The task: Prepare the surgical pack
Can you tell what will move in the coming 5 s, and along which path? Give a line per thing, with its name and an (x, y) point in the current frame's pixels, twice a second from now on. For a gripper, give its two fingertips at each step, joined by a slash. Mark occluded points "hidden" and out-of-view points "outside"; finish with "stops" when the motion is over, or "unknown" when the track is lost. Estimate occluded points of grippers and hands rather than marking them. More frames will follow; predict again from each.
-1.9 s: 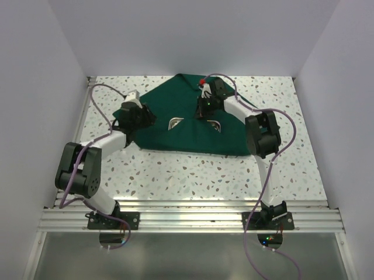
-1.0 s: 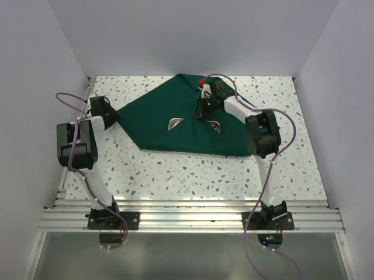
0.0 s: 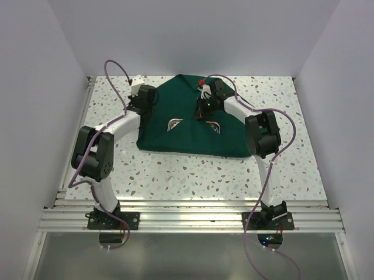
green surgical drape: (198, 119) (208, 122) (210, 121) stops
robot's left gripper: (139, 105)/(139, 105) (177, 97)/(177, 97) (194, 95)/(194, 95) (203, 97)/(203, 97) (206, 96)/(206, 96) (206, 98)/(206, 98) (209, 100)/(209, 100) (211, 102)/(211, 102) (213, 102)/(214, 101) (212, 102)/(214, 101) (197, 85)/(203, 83)

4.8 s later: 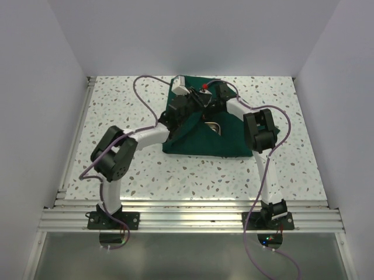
robot's left gripper: (207, 96)/(210, 95) (196, 81)/(209, 81) (201, 102)/(212, 104) (209, 100)/(209, 100) (215, 102)/(215, 102) (221, 97)/(221, 97) (221, 102)/(221, 102) (219, 100)/(219, 100) (219, 100)/(219, 100) (218, 102)/(218, 102) (221, 103)/(228, 103)
robot's right gripper: (191, 123)/(191, 123) (191, 123)/(191, 123) (191, 123)/(191, 123) (191, 123)/(191, 123) (191, 123)/(191, 123) (194, 121)/(194, 121) (194, 121)/(194, 121) (193, 118)/(195, 119) (198, 110)/(201, 112) (224, 102)/(229, 106) (235, 108)/(242, 113)

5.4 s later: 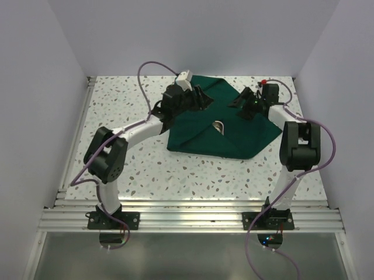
green surgical drape: (217, 120) (217, 120) (217, 120) (217, 120) (218, 120) (218, 120) (218, 120) (218, 120) (218, 120) (215, 119) (208, 117)
robot's left gripper: (204, 100)/(213, 100) (182, 117)/(190, 117) (179, 130)/(186, 130) (181, 134)/(184, 135) (183, 140)/(183, 140) (183, 144)/(184, 144) stops
robot's right gripper: (227, 106)/(236, 114) (217, 115)/(224, 122) (216, 118)/(217, 119) (220, 112)/(220, 112) (220, 108)/(220, 108) (229, 111)/(233, 117) (267, 113)/(271, 117) (277, 127)/(282, 132) (277, 131)/(282, 136) (280, 131)/(280, 131) (259, 105)/(259, 105)

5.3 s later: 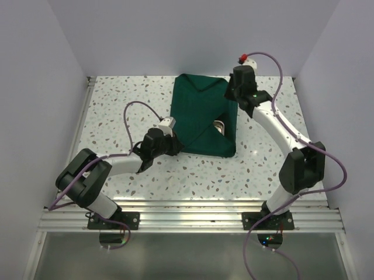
green surgical drape: (204, 116) (199, 115) (197, 114) (195, 114) (195, 114) (195, 114) (195, 114) (194, 119) (195, 133) (196, 141) (195, 141)
robot's left gripper: (183, 146)/(184, 146) (184, 145)/(185, 145) (184, 145)/(185, 145) (182, 144)/(186, 145) (163, 126)/(175, 126) (167, 118)/(177, 117) (171, 118)/(173, 118) (172, 120)/(172, 120) (172, 143)/(172, 143) (158, 152)/(167, 150) (166, 121)/(168, 121)
robot's right gripper: (227, 91)/(227, 91) (182, 103)/(182, 103) (172, 114)/(172, 114) (163, 116)/(168, 117) (179, 92)/(191, 96) (212, 114)/(226, 118) (213, 131)/(224, 133) (211, 146)/(218, 147) (212, 174)/(221, 174) (216, 151)/(229, 152) (219, 125)/(220, 125)

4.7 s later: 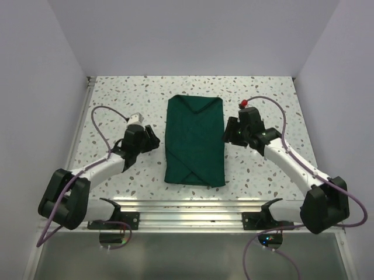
green surgical drape: (195, 141) (195, 141) (195, 141) (195, 141) (195, 141) (195, 141) (195, 140) (195, 139) (195, 139) (195, 138) (195, 131)
robot's left gripper: (150, 143)/(159, 141) (171, 127)/(171, 127) (172, 136)/(172, 136) (170, 119)/(170, 119) (173, 114)/(173, 114) (172, 107)/(172, 107) (172, 103)/(173, 102) (161, 104)/(168, 102) (168, 101)/(174, 100) (172, 100)/(172, 100) (171, 94)/(171, 94)
robot's right gripper: (222, 138)/(231, 140) (221, 126)/(221, 126) (220, 136)/(220, 136) (221, 117)/(221, 117) (221, 116)/(221, 116) (223, 106)/(223, 106) (219, 102)/(222, 104) (222, 102)/(227, 105) (221, 100)/(225, 102) (221, 101)/(221, 101) (220, 94)/(220, 94)

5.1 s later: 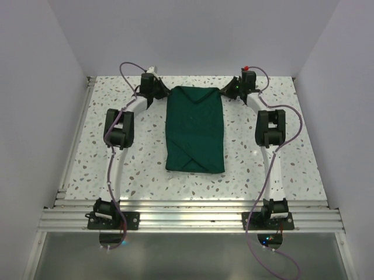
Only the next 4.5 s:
green surgical drape: (195, 130) (195, 128) (195, 124) (196, 133) (195, 143) (194, 150) (194, 152) stops
robot's left gripper: (170, 92)/(170, 92) (169, 89)/(169, 89) (171, 84)/(171, 84) (166, 106)/(166, 106) (161, 124)/(161, 124) (162, 157)/(162, 157) (159, 169)/(164, 168) (155, 164)/(163, 163) (159, 162)/(166, 161) (160, 161)/(166, 160)
robot's right gripper: (220, 92)/(220, 92) (217, 86)/(217, 86) (222, 81)/(222, 81) (229, 102)/(229, 102) (231, 120)/(231, 120) (229, 152)/(229, 152) (227, 159)/(232, 161) (229, 149)/(239, 151) (221, 154)/(231, 155) (220, 161)/(233, 161)

